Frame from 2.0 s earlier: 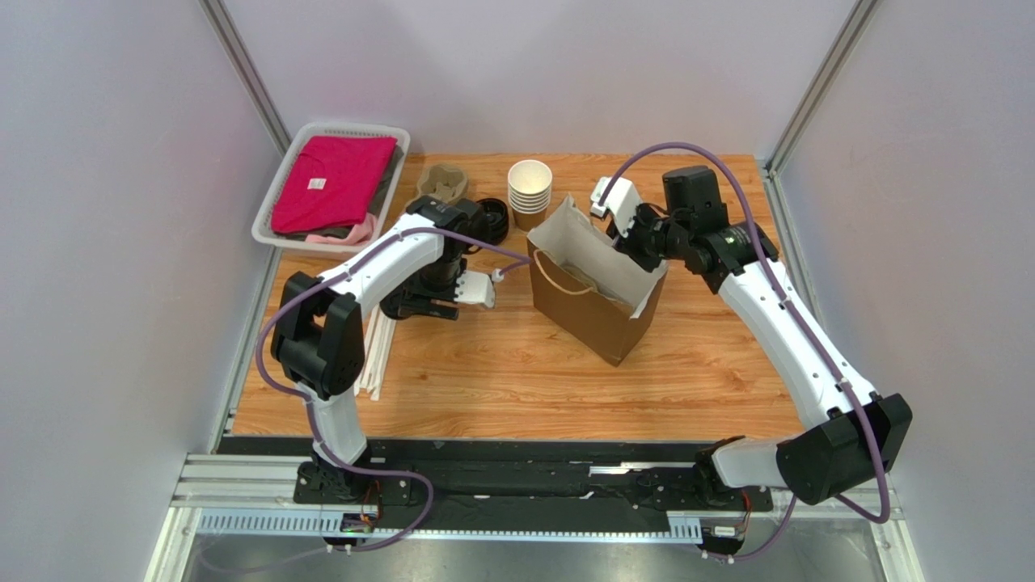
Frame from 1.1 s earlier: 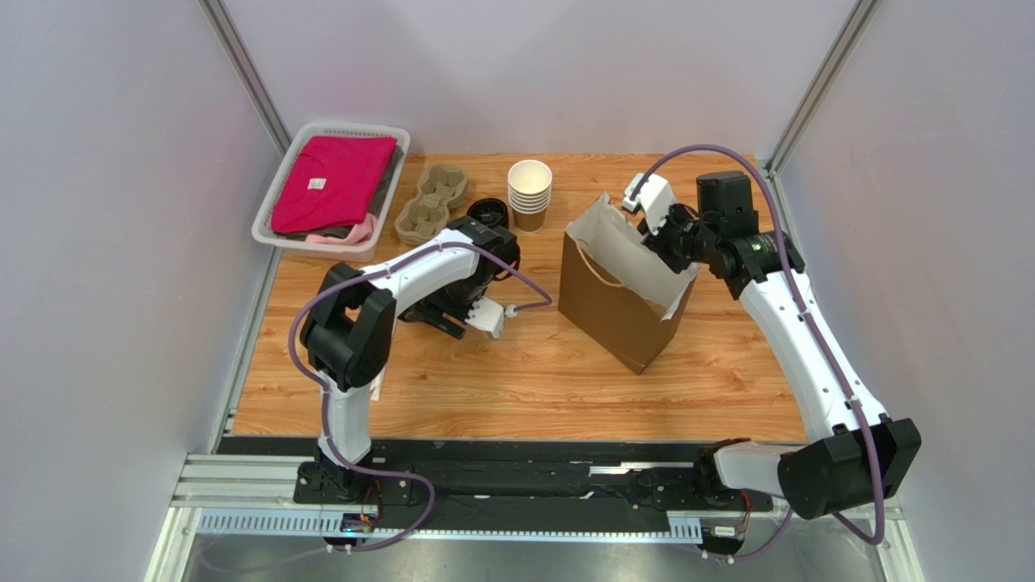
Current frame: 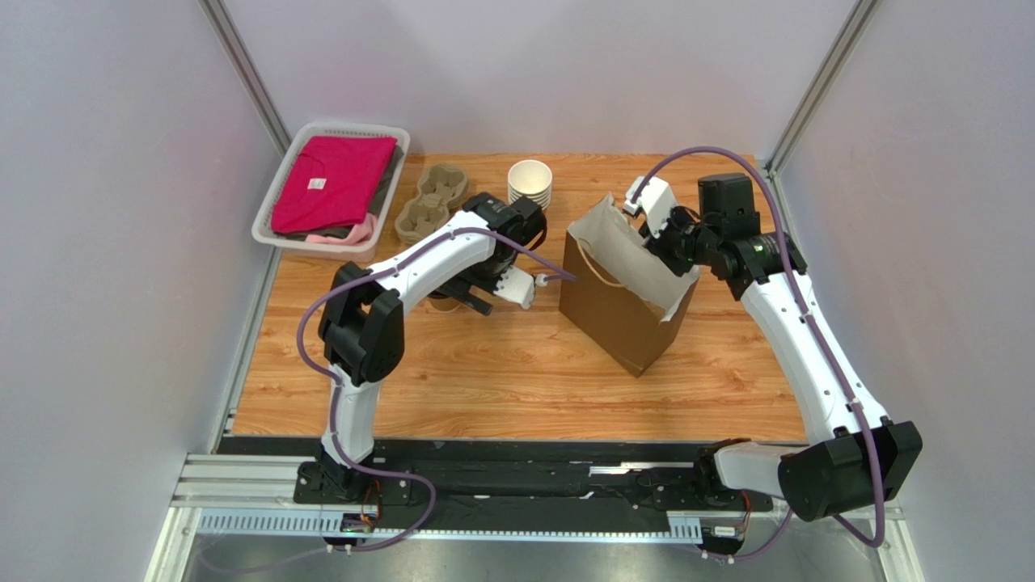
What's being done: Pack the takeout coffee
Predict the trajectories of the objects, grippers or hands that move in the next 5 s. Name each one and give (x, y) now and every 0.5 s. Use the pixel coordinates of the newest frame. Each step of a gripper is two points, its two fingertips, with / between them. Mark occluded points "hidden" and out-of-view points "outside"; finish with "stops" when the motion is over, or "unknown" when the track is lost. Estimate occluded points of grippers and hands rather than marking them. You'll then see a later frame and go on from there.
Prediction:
brown paper bag: (626, 286) (624, 286) (610, 286) (606, 288) (606, 288) (606, 288) (606, 288) (604, 288) (598, 291) (581, 292) (568, 291)
coffee cup with black lid: (440, 283) (440, 283) (440, 283) (440, 283) (440, 283) (440, 283) (440, 283) (449, 263) (478, 204) (539, 250) (549, 270)
cardboard cup carrier: hidden hidden (610, 301) (606, 302) (606, 302) (606, 302) (606, 302) (605, 303) (601, 305) (587, 309) (570, 306)
robot's left gripper: (459, 253)/(440, 291) (439, 217)/(439, 262) (384, 240)/(422, 256) (410, 241)/(447, 253) (421, 258)/(458, 268) (421, 265)/(459, 274) (421, 272)/(458, 280) (424, 273)/(458, 281) (449, 195)/(481, 218) (536, 225)/(550, 273) (537, 243)/(558, 282)
robot's right gripper: (653, 249)/(653, 249) (650, 249)/(650, 249) (630, 248)/(630, 248) (625, 251)/(625, 251) (625, 251)/(625, 251) (625, 252)/(625, 252) (626, 253)/(626, 253) (626, 253)/(626, 253) (618, 255)/(618, 255) (599, 255)/(599, 255) (589, 259)/(589, 259)

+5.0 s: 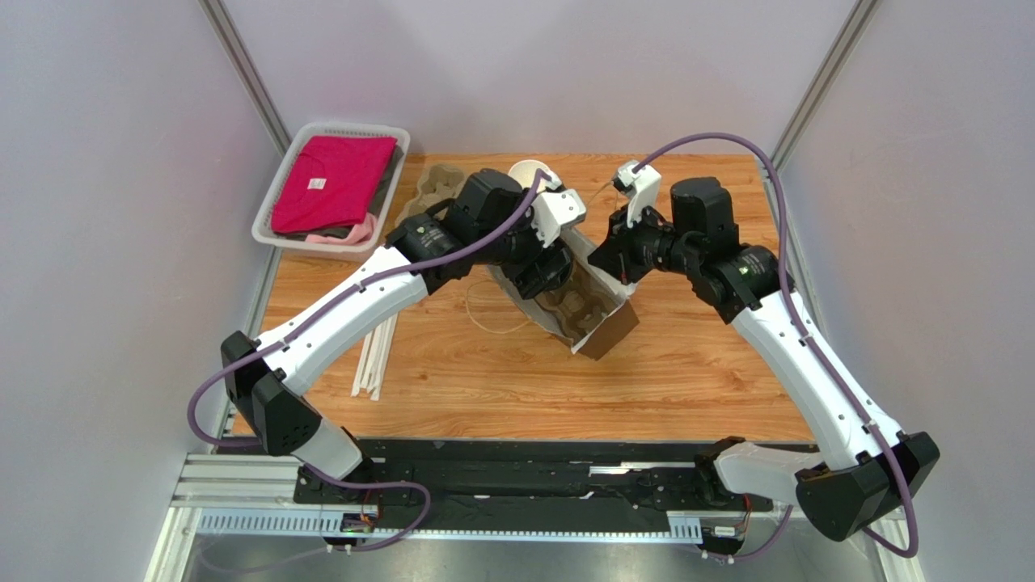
brown paper bag: (568, 291) (556, 325) (545, 328) (538, 319) (533, 317) (527, 319) (524, 311) (534, 306) (538, 312) (535, 314) (532, 327)
coffee cup with black lid: (548, 270) (527, 313) (515, 334) hidden hidden hidden hidden hidden hidden hidden hidden
cardboard cup carrier: (569, 306) (545, 336) (537, 343) (543, 334) (541, 332) (539, 335) hidden hidden hidden hidden hidden
robot's left gripper: (537, 243)/(558, 282) (519, 278)/(536, 319) (506, 299)/(520, 340) (497, 289)/(514, 331) (496, 291)/(515, 331) (497, 283)/(514, 324) (503, 283)/(519, 323) (510, 284)/(524, 324) (502, 289)/(517, 328) (499, 297)/(514, 335) (496, 300)/(512, 339)
robot's right gripper: (589, 259)/(589, 259) (574, 288)/(574, 288) (569, 294)/(579, 286) (566, 301)/(566, 301) (557, 306)/(557, 306) (548, 300)/(548, 300) (548, 289)/(548, 289) (556, 282)/(556, 282) (561, 282)/(561, 282) (562, 285)/(565, 278) (563, 296)/(563, 296)

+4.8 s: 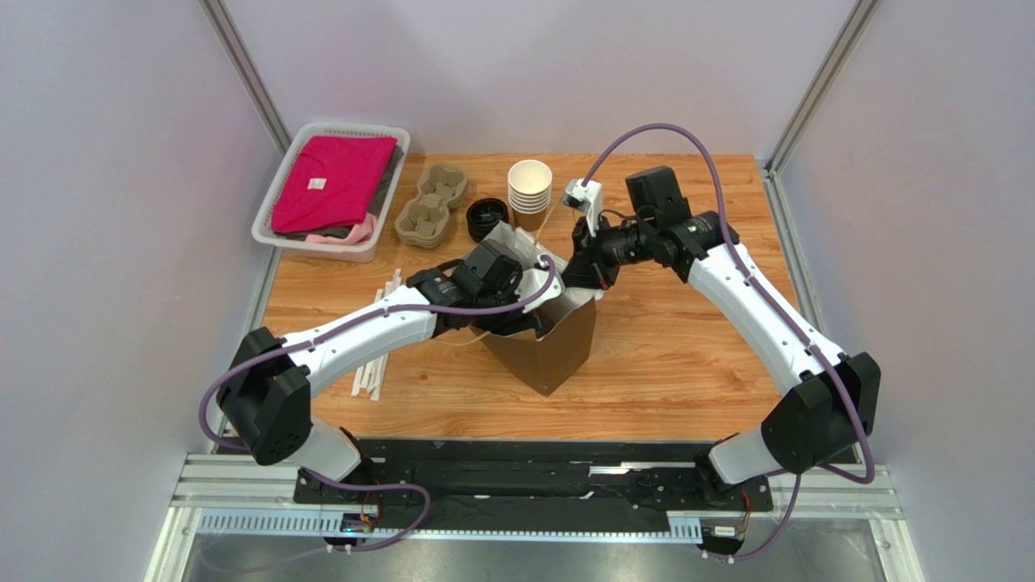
brown paper bag: (534, 312) (530, 346) (525, 354) (521, 339) (516, 328) (514, 327) (515, 328) (524, 331) (531, 326) (531, 320) (530, 317)
cardboard cup carrier: hidden hidden (521, 370) (524, 352) (529, 340) (530, 339) (527, 343) hidden hidden hidden hidden
robot's left gripper: (498, 297)/(513, 335) (491, 318)/(505, 358) (487, 330)/(500, 371) (480, 321)/(496, 362) (481, 307)/(502, 345) (484, 306)/(504, 343) (481, 309)/(500, 348) (486, 312)/(501, 352) (492, 311)/(506, 348) stops
robot's right gripper: (559, 282)/(559, 282) (562, 322)/(562, 322) (551, 328)/(554, 316) (550, 309)/(550, 309) (544, 307)/(544, 307) (546, 307)/(546, 307) (546, 305)/(546, 305) (554, 303)/(554, 303) (564, 290)/(564, 290) (566, 283)/(566, 283) (562, 280)/(562, 280)

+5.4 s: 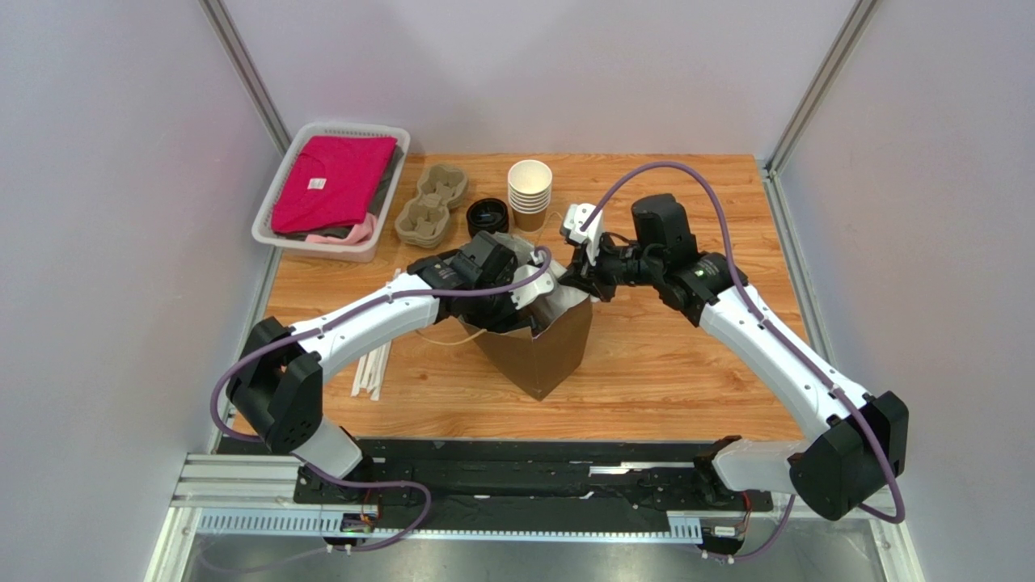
white wrapped straw: (367, 341) (367, 341) (367, 341) (367, 341) (367, 341) (367, 341) (367, 341) (367, 341) (367, 341) (364, 342) (357, 305)
robot's left gripper: (489, 301)/(505, 341) (493, 293)/(510, 334) (493, 286)/(509, 328) (495, 276)/(509, 322) (498, 241)/(521, 286) (482, 201)/(515, 234) (383, 260)/(415, 263) (356, 306)/(367, 308) (364, 311)/(374, 313) (368, 313)/(377, 315) (366, 306)/(366, 306)
robot's right gripper: (558, 281)/(558, 281) (557, 281)/(557, 281) (557, 281)/(557, 281) (556, 281)/(556, 281) (557, 281)/(557, 281) (559, 281)/(559, 281) (561, 290)/(569, 269) (560, 289)/(578, 246) (564, 274)/(588, 225) (570, 277)/(595, 229) (573, 276)/(599, 228)

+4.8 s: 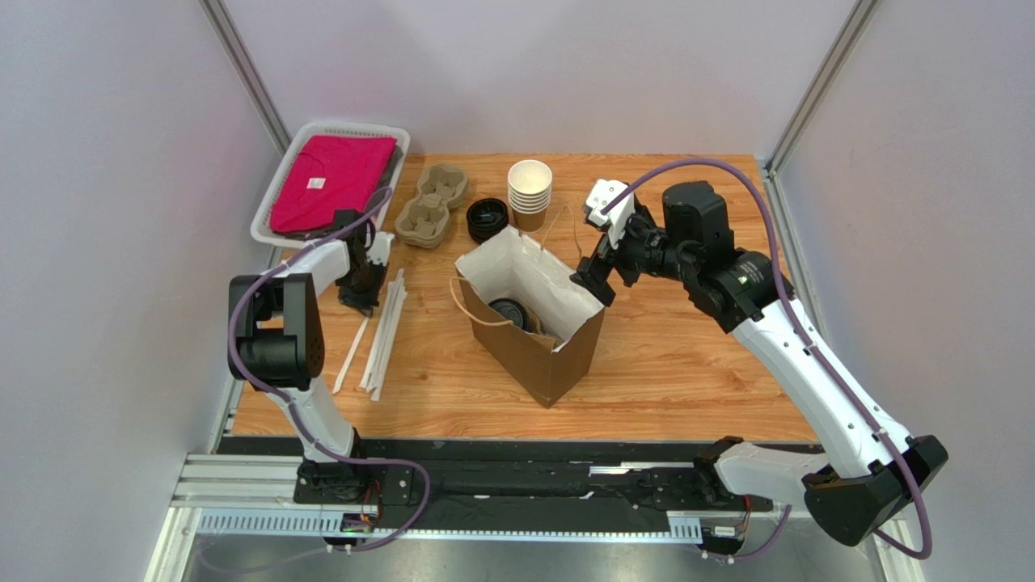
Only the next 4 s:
white wrapped straw: (356, 343) (359, 218) (495, 147) (533, 163) (541, 206) (547, 259) (535, 304) (527, 317) (527, 317)
robot's left gripper: (369, 314)/(369, 314) (368, 184)/(368, 184) (495, 113)/(495, 113) (531, 130)/(531, 130) (513, 148)/(538, 162) (418, 177)/(458, 187) (384, 230)/(426, 234) (371, 226)/(413, 234) (381, 288)/(420, 295)
robot's right gripper: (572, 277)/(597, 229) (573, 243)/(606, 193) (534, 177)/(560, 137) (523, 170)/(538, 146) (534, 186)/(534, 186) (535, 248)/(535, 248) (529, 281)/(550, 255) (581, 214)/(624, 187) (641, 262)/(688, 252)

